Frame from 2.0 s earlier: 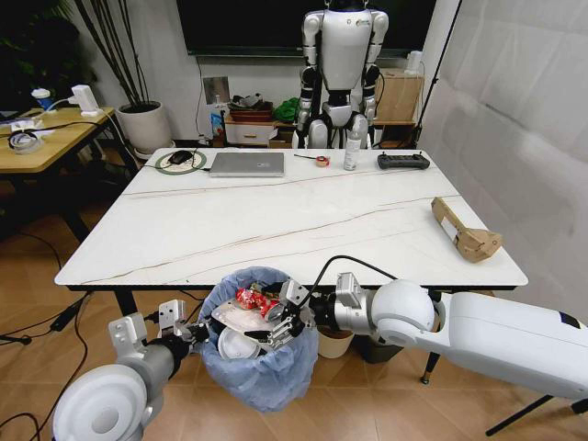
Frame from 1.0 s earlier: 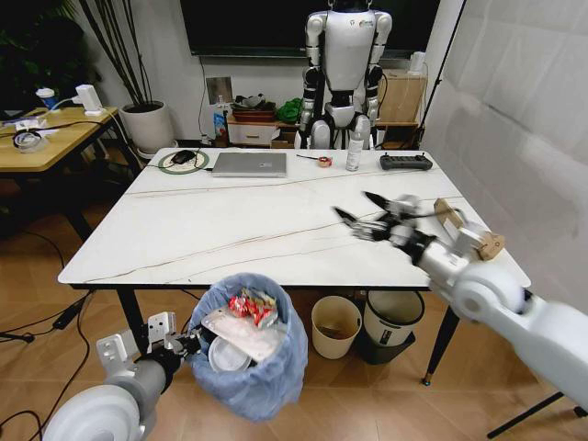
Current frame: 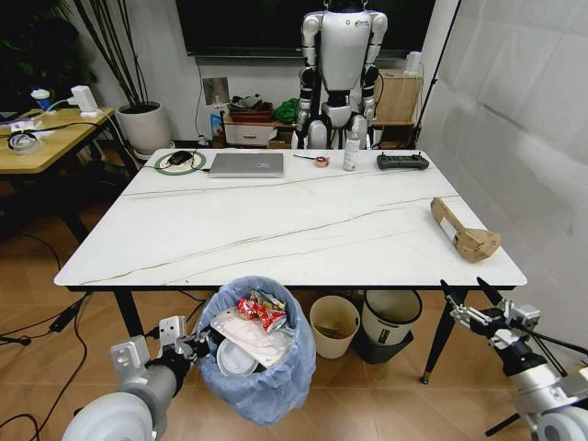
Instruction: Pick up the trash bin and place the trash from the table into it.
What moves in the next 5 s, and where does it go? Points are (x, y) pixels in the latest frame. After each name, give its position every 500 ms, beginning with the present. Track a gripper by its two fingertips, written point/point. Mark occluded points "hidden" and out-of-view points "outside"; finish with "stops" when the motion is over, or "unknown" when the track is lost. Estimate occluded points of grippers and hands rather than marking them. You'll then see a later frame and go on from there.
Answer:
trash bin with blue liner: (256, 349) (257, 350) (257, 351) (254, 356) (250, 360) (248, 357) (247, 355) (248, 353) (249, 352) (253, 351) (258, 356)
crushed brown cardboard box: (464, 232) (446, 231) (428, 231) (422, 231) (423, 231) (423, 230) (424, 230) (427, 230) (428, 229) (415, 220) (354, 227)
robot's left gripper: (210, 327)/(210, 327) (209, 326)/(209, 326) (210, 326)/(210, 326) (207, 334)/(207, 334) (201, 339)/(201, 339) (199, 336)/(199, 336) (199, 333)/(199, 333) (199, 332)/(200, 332) (201, 332)/(201, 332) (204, 330)/(204, 330) (211, 334)/(211, 334)
robot's right gripper: (477, 280)/(447, 284) (473, 285)/(443, 289) (469, 283)/(439, 288) (457, 251)/(428, 254) (459, 241)/(431, 240) (445, 240)/(420, 239) (440, 242)/(419, 241) (430, 240)/(422, 240) (425, 239)/(425, 239) (423, 227)/(423, 227) (356, 241)/(356, 241)

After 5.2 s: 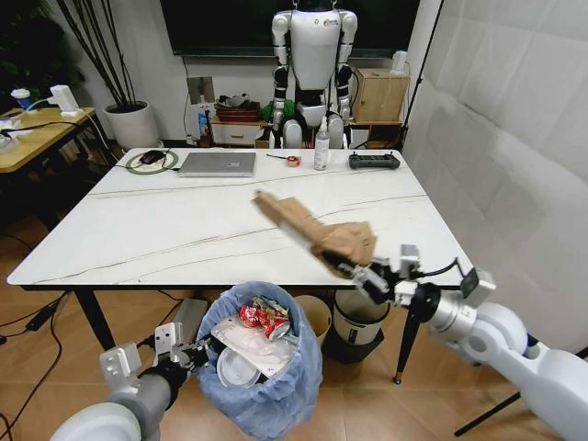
trash bin with blue liner: (260, 359) (266, 354) (267, 352) (267, 350) (268, 349) (266, 353) (264, 352) (263, 350) (263, 348) (262, 349) (259, 353)
crushed brown cardboard box: (319, 236) (269, 270) (260, 283) (251, 295) (245, 305) (248, 305) (247, 306) (248, 308) (251, 310) (245, 311) (231, 313)
robot's left gripper: (210, 335)/(210, 335) (216, 327)/(216, 327) (217, 324)/(217, 324) (218, 320)/(218, 320) (219, 329)/(219, 329) (217, 327)/(218, 327) stops
robot's right gripper: (323, 258)/(323, 259) (288, 290)/(288, 290) (272, 295)/(272, 295) (265, 327)/(265, 327) (268, 325)/(268, 325) (271, 328)/(271, 329) (270, 326)/(270, 331) (271, 324)/(270, 334) (272, 323)/(271, 341) (278, 314)/(278, 355) (282, 313)/(282, 356)

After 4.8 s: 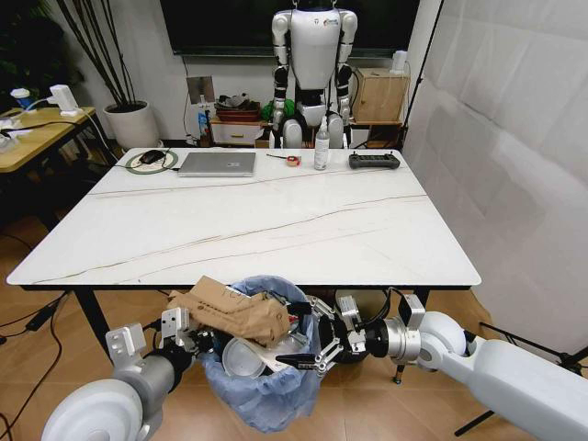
trash bin with blue liner: (260, 353) (258, 354) (255, 356) (250, 360) (242, 367) (235, 370) (233, 370) (236, 366) (239, 368) (236, 370) (231, 368)
crushed brown cardboard box: (232, 312) (230, 314) (227, 316) (223, 321) (217, 327) (210, 329) (210, 329) (213, 326) (216, 329) (212, 331) (206, 330)
robot's left gripper: (217, 323)/(217, 323) (214, 324)/(214, 324) (210, 327)/(210, 327) (209, 332)/(209, 332) (198, 339)/(198, 339) (187, 342)/(187, 342) (187, 343)/(188, 343) (192, 339)/(192, 339) (194, 340)/(194, 340) (188, 346)/(188, 346) (185, 342)/(185, 342)
robot's right gripper: (282, 313)/(282, 356) (284, 310)/(284, 353) (284, 309)/(285, 353) (281, 307)/(282, 351) (278, 298)/(279, 341) (293, 260)/(289, 296) (369, 228)/(352, 246) (441, 249)/(413, 257) (477, 282)/(443, 289) (478, 290)/(445, 296) (478, 289)/(444, 296)

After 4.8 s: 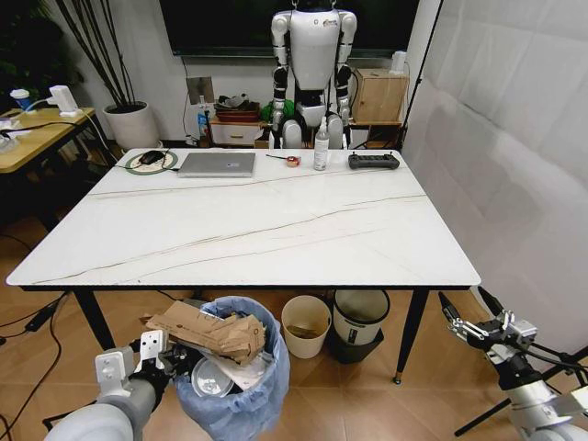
trash bin with blue liner: (231, 370) (230, 365) (231, 367) (231, 367) (230, 367) (229, 368) (227, 370) (225, 372) (221, 373) stops
crushed brown cardboard box: (208, 332) (204, 328) (204, 330) (204, 330) (204, 330) (202, 331) (201, 334) (199, 336) stops
robot's left gripper: (187, 344)/(187, 344) (184, 341)/(184, 341) (185, 343)/(185, 343) (184, 343)/(184, 343) (184, 345)/(185, 345) (183, 346)/(183, 346) (182, 348)/(182, 348) (180, 350)/(180, 350) (175, 350)/(176, 350) stops

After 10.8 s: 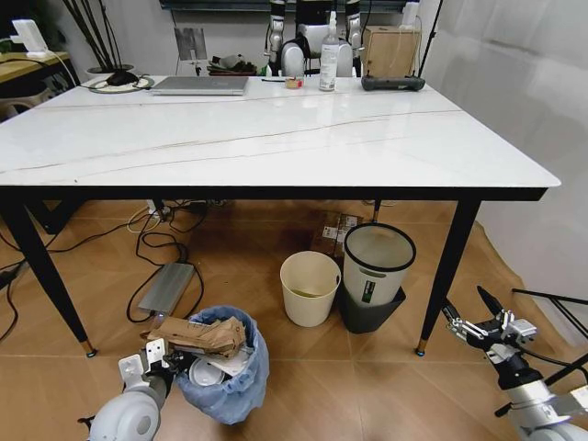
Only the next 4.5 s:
trash bin with blue liner: (221, 364) (217, 366) (213, 368) (212, 369) (211, 371) stops
crushed brown cardboard box: (198, 336) (194, 339) (190, 340) stops
robot's left gripper: (181, 351)/(181, 351) (177, 352)/(177, 352) (172, 354)/(172, 354) (171, 357)/(172, 357) (171, 358)/(171, 358) (171, 359)/(171, 359) (170, 359)/(170, 359) (167, 359)/(171, 357) stops

